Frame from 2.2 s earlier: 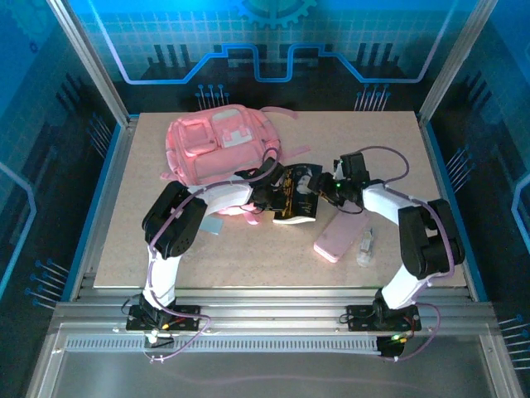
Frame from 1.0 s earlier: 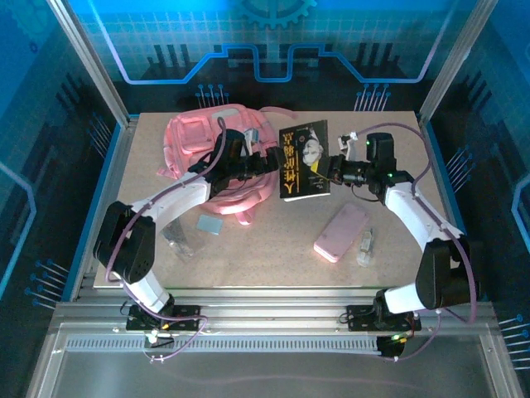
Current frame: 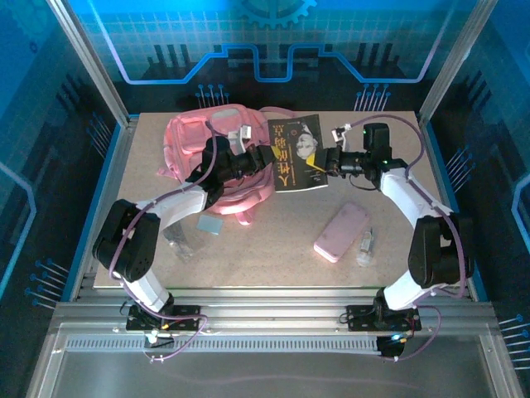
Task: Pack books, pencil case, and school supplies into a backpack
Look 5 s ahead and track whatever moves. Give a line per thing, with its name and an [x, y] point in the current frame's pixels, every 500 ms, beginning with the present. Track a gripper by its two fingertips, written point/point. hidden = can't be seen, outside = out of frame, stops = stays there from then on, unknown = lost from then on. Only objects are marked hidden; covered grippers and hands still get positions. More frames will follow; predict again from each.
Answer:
pink backpack: [221, 159] [221, 159] [221, 159] [221, 159] [221, 159] [221, 159] [220, 157] [221, 156] [234, 160] [246, 163] [249, 164]
black book with yellow title: [297, 153] [289, 153] [288, 153] [289, 155] [305, 164] [323, 172] [328, 174] [329, 176] [329, 175] [304, 173] hidden
robot's left gripper: [278, 148]/[278, 147] [270, 146]/[271, 145] [271, 150]/[272, 149] [267, 152]/[268, 150] [244, 144]/[265, 142] [228, 161]/[249, 170] [228, 171]/[242, 180] [238, 170]/[238, 170] [255, 149]/[255, 149] [259, 137]/[259, 137] [266, 132]/[266, 131]
robot's right gripper: [309, 158]/[310, 159] [309, 163]/[322, 178] [288, 163]/[293, 182] [297, 164]/[297, 165] [317, 171]/[319, 173] [336, 178]/[338, 180] [338, 183]/[340, 185] [340, 183]/[342, 185] [341, 184]/[343, 186] [315, 179]/[317, 181] [276, 165]/[278, 166]

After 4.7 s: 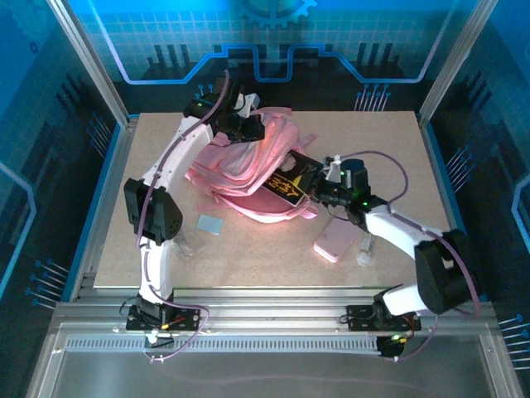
pink backpack: [248, 163] [250, 164] [253, 166] [256, 167] [259, 169] [257, 168] [255, 167] [257, 168] [254, 170] [248, 170] [246, 170]
robot's left gripper: [263, 132]/[263, 132] [267, 132]/[267, 132] [266, 133]/[266, 133] [271, 142]/[274, 141] [227, 173]/[243, 164] [195, 200]/[210, 185] [213, 185]/[213, 185] [224, 182]/[224, 182] [224, 188]/[224, 188] stops
robot's right gripper: [297, 178]/[299, 180] [261, 166]/[262, 167] [262, 164]/[272, 176] [314, 165]/[332, 178] [330, 182]/[353, 191] [311, 196]/[333, 204] [296, 199]/[317, 203] [249, 212]/[259, 211] [236, 215]/[248, 213] [235, 204]/[246, 201] [237, 202]/[237, 202]

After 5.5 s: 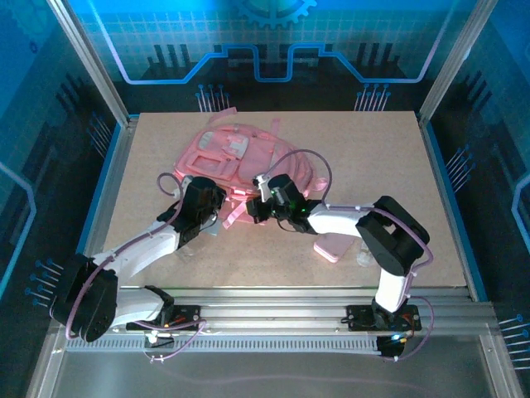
pink backpack: [243, 170] [244, 170] [243, 170] [245, 170] [248, 171] [250, 169] [253, 164] [266, 162] [280, 166] stops
robot's left gripper: [218, 187]/[218, 187] [220, 185]/[220, 185] [221, 186]/[221, 186] [223, 185]/[223, 185] [227, 185]/[227, 185] [231, 186]/[231, 186] [215, 183]/[215, 183] [213, 170]/[225, 154] [224, 192]/[235, 174] [248, 186]/[248, 186] [247, 184]/[247, 184]
robot's right gripper: [247, 200]/[248, 200] [240, 200]/[245, 198] [227, 201]/[236, 197] [229, 196]/[238, 193] [238, 197]/[239, 196] [264, 198]/[264, 198] [295, 194]/[295, 194] [269, 212]/[270, 212] [244, 211]/[245, 211] [251, 218]/[251, 218] [280, 222]/[281, 222]

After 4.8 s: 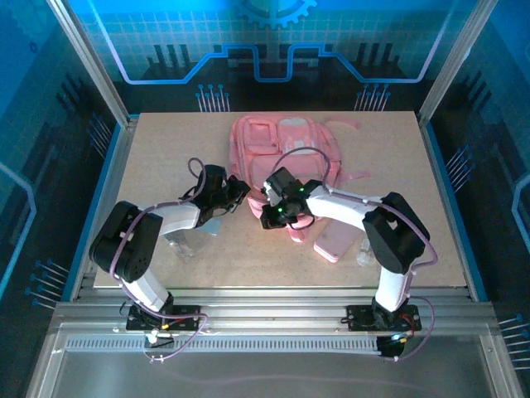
pink backpack: [285, 169] [280, 168] [259, 160] [252, 156] [251, 158] [255, 159] [253, 162] [253, 165] stops
robot's left gripper: [248, 184]/[248, 184] [245, 181]/[245, 181] [225, 173]/[229, 168] [208, 190]/[221, 167] [227, 194]/[231, 188] [237, 189]/[237, 189] [232, 188]/[233, 188] [234, 190]/[234, 190] [221, 199]/[238, 188] [212, 191]/[232, 181] [213, 195]/[233, 184]
robot's right gripper: [264, 222]/[265, 222] [303, 211]/[304, 211] [289, 204]/[290, 204] [245, 200]/[246, 200] [240, 216]/[241, 216] [268, 211]/[268, 211] [308, 186]/[308, 186] [312, 176]/[313, 176] [312, 167]/[328, 167] [290, 149]/[305, 151] [277, 160]/[291, 162]

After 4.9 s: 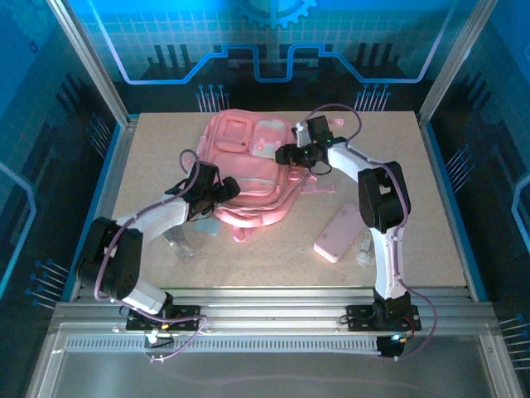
pink backpack: [253, 167] [262, 170] [274, 171] [279, 170] [278, 169] [273, 167] [272, 167] [270, 166] stops
light blue sticky note pad: [208, 225] [202, 214] [201, 200] [201, 197] hidden hidden hidden hidden hidden hidden hidden
robot's left gripper: [213, 195]/[233, 184] [212, 182]/[232, 171] [223, 160]/[243, 150] [233, 151]/[257, 147] [279, 192]/[297, 192] [284, 194]/[298, 196] [280, 189]/[291, 191] [278, 191]/[286, 193] [275, 195]/[282, 196] [278, 195]/[278, 195] [276, 185]/[276, 185]
robot's right gripper: [277, 157]/[290, 159] [276, 181]/[290, 183] [276, 198]/[291, 201] [318, 179]/[335, 185] [333, 187]/[342, 193] [330, 192]/[331, 193] [327, 191]/[330, 194] [327, 191]/[328, 191] [326, 190]/[327, 191] [326, 189]/[327, 190] [327, 184]/[327, 184]

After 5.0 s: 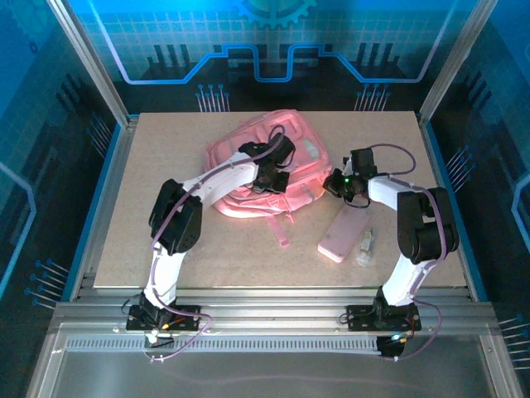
pink backpack: [267, 164] [272, 163] [275, 163] [275, 163] [276, 162] [276, 161] [276, 160] [275, 160] [271, 159] [279, 163] [283, 166]
robot's left gripper: [275, 185]/[275, 185] [247, 207]/[247, 207] [252, 199]/[260, 201] [269, 199]/[283, 199] [275, 198]/[290, 196] [281, 193]/[295, 191] [281, 192]/[282, 192] [276, 192]/[276, 192] [262, 189]/[262, 189] [289, 173]/[289, 173] [303, 181]/[303, 181]
robot's right gripper: [327, 184]/[327, 184] [335, 175]/[335, 175] [338, 169]/[338, 169] [337, 168]/[338, 168] [337, 168]/[337, 168] [337, 169]/[337, 169] [337, 169]/[337, 170] [336, 171]/[337, 171] [333, 169]/[334, 169] [338, 146]/[350, 156] [306, 165]/[314, 176]

